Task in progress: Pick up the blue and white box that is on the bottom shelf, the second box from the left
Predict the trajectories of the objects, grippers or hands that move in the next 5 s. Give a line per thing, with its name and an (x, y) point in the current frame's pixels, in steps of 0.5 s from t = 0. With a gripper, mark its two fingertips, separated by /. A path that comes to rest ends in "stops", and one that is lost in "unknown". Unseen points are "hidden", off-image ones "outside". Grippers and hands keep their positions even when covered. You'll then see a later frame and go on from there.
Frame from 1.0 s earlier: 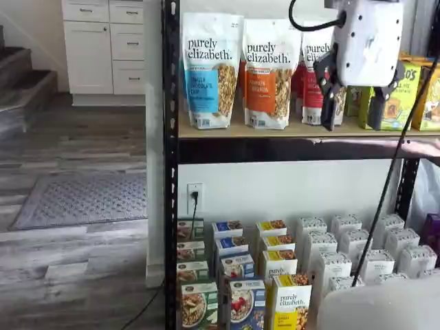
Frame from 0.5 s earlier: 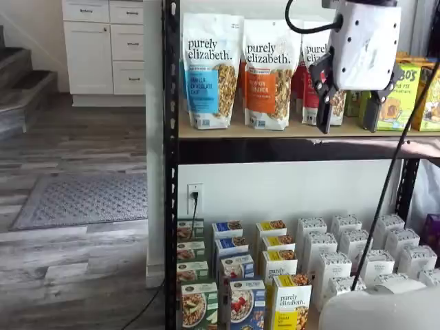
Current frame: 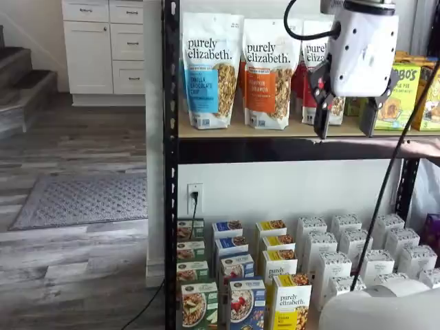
robot gripper: (322, 139)/(367, 137) (316, 153)/(360, 150) (306, 174)/(348, 172) (296, 196)/(337, 193) (284, 217)/(324, 215) (273, 237)/(310, 237) (267, 253)/(303, 253) (264, 261)/(299, 262) (261, 269)/(295, 270) (257, 274)/(290, 275) (254, 275)/(287, 275)

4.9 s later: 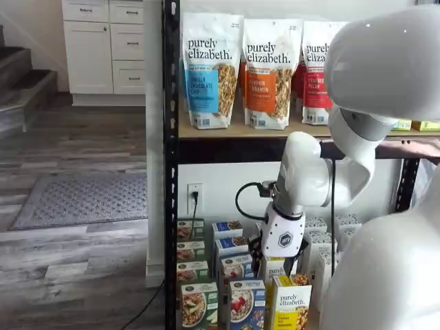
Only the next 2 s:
robot gripper: (255, 275)/(287, 276) (252, 274)/(283, 274) (250, 273)/(280, 274) (251, 282)/(281, 281) (252, 291)/(282, 290)

